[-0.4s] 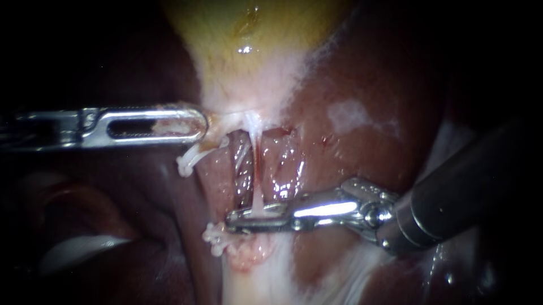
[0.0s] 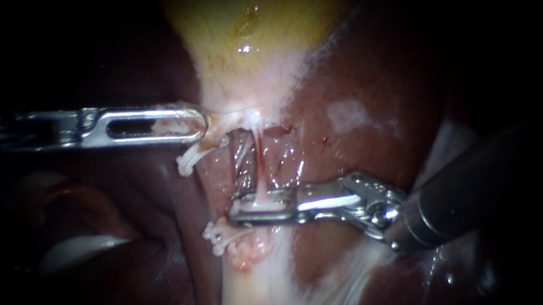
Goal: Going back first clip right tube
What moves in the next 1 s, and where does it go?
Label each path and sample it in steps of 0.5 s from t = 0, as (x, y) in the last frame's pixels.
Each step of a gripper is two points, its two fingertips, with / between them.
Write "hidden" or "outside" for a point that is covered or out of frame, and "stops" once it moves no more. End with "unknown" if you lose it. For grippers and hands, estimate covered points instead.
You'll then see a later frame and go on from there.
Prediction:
right gripper: (235, 199)/(228, 219) (271, 167)/(265, 213) (332, 142)/(333, 199)

